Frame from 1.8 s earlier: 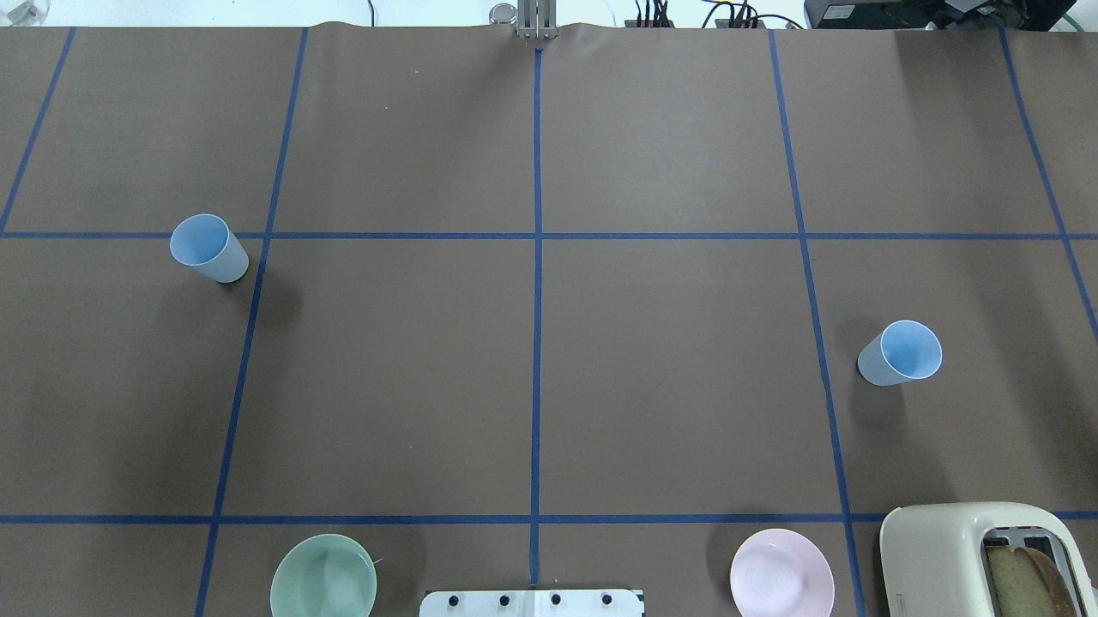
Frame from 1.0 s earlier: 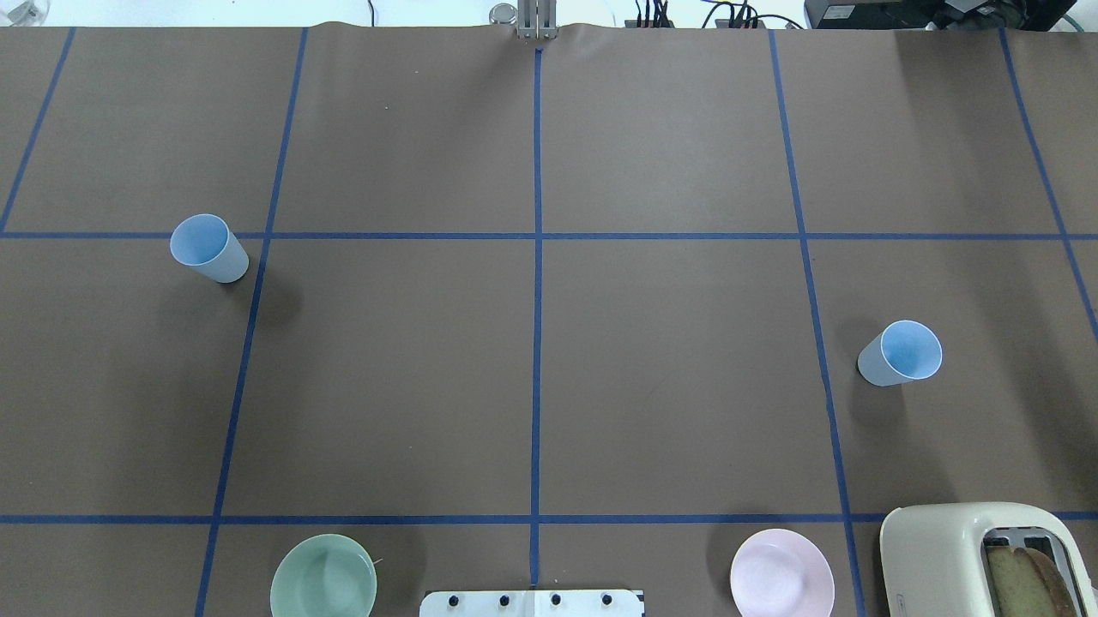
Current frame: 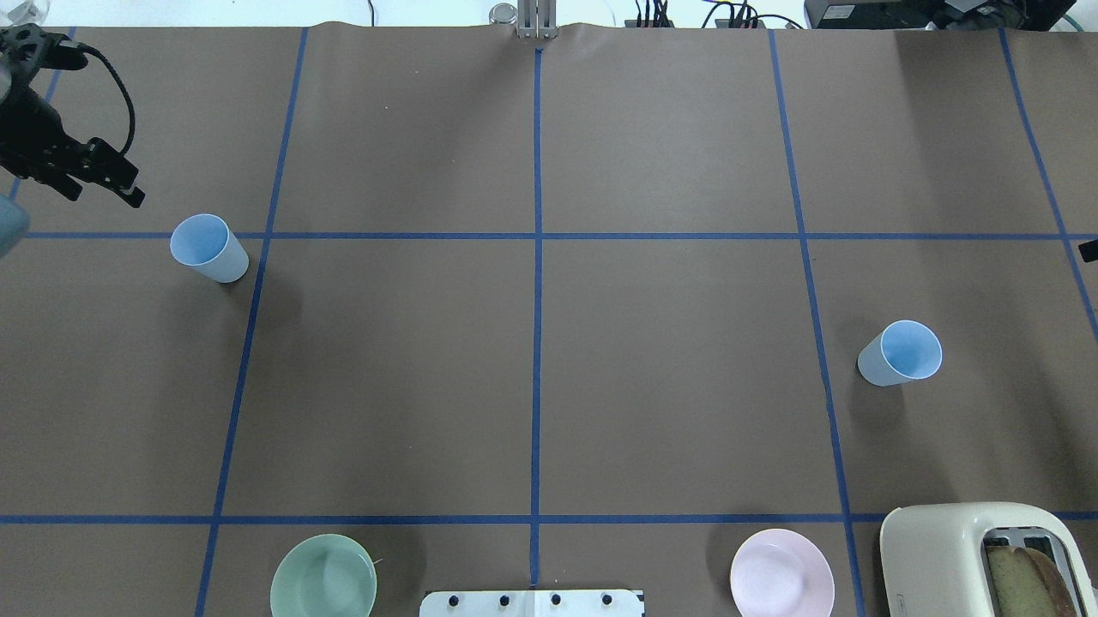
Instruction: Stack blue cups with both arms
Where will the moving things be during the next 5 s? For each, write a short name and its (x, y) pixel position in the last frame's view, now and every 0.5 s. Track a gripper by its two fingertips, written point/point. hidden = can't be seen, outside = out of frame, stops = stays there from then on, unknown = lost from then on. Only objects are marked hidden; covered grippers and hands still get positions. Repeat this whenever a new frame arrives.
light blue cup: (209, 249) (213, 249) (216, 250) (234, 237) (272, 210) (371, 244) (436, 273) (464, 290) (492, 306) (520, 323) (527, 325)
robot's left gripper: (80, 195)/(138, 202) (133, 219)/(186, 225) (172, 243)/(200, 246) (196, 243)/(198, 244) (242, 214)/(244, 213) (348, 250)/(350, 249) (411, 278)/(413, 278) (461, 306)/(463, 305) (480, 312)/(482, 312) (493, 326)/(495, 325) (501, 328)/(503, 328)
robot's right gripper: (1084, 254)/outside (1033, 303)/(1087, 289) (1013, 317)/(1068, 302) (998, 328)/(1051, 311) (982, 344)/(1035, 325) (954, 329)/(1008, 313) (926, 313)/(979, 298) (911, 329)/(962, 313) (908, 341)/(955, 325) (909, 346)/(939, 336) (915, 343)/(919, 341)

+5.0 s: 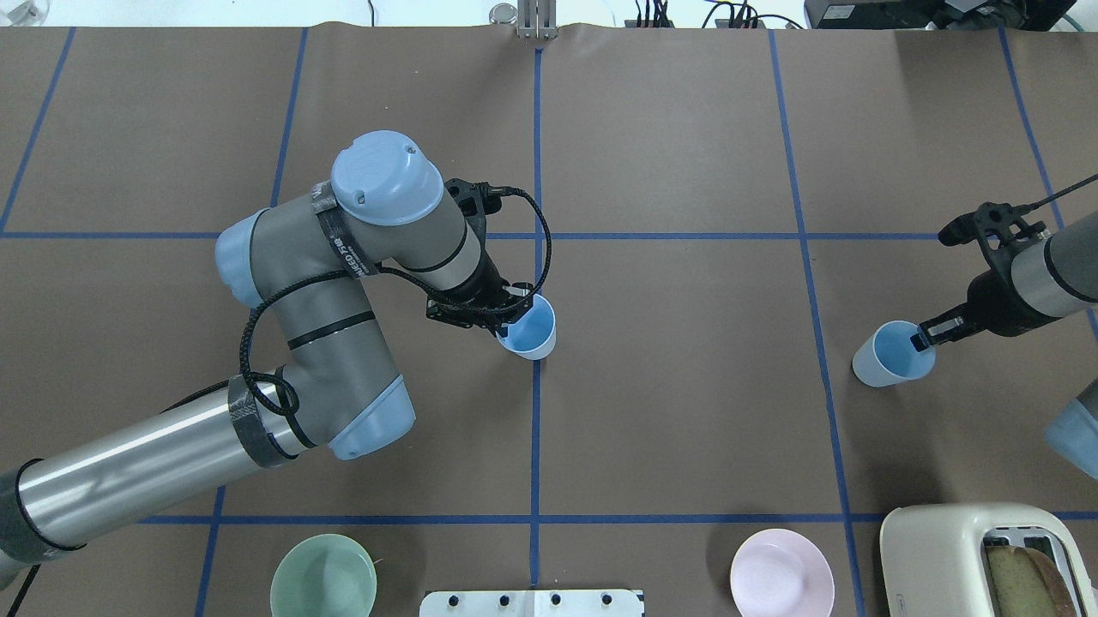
light blue cup: (894, 353) (885, 344) (862, 305) (839, 274) (791, 246) (696, 251) (603, 263) (568, 278) (553, 287) (546, 285) (540, 287)
robot's left gripper: (500, 328)/(502, 328) (503, 325)/(505, 325) (508, 315)/(510, 314) (498, 314)/(520, 313) (463, 285)/(516, 278) (363, 238)/(424, 236) (281, 218)/(341, 224) (235, 209)/(292, 221) stops
robot's right gripper: (914, 344)/(921, 341) (912, 338)/(914, 338) (893, 299)/(894, 299) (869, 267)/(871, 267) (823, 233)/(824, 233) (724, 247)/(726, 246) (632, 257)/(634, 257) (593, 272)/(595, 272) (583, 281)/(585, 281) (578, 277)/(580, 277) (571, 278)/(572, 278)

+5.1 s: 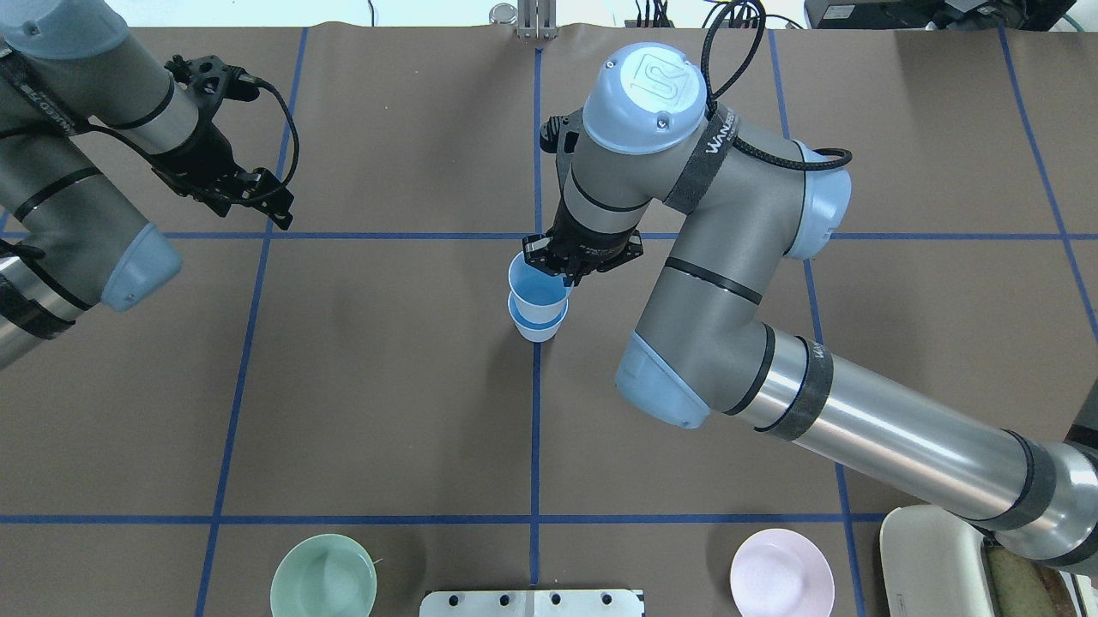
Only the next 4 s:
robot's left gripper: (230, 210)/(286, 223) (230, 210)/(286, 223) (229, 208)/(285, 220) (200, 185)/(258, 196) (108, 136)/(167, 153) outside/(17, 124) outside outside outside
robot's right gripper: (569, 279)/(572, 279) (567, 281)/(569, 281) (548, 282)/(590, 278) (577, 234)/(647, 230) (680, 143)/(753, 145) (863, 98)/(938, 102) (1016, 121)/(1095, 126) outside outside

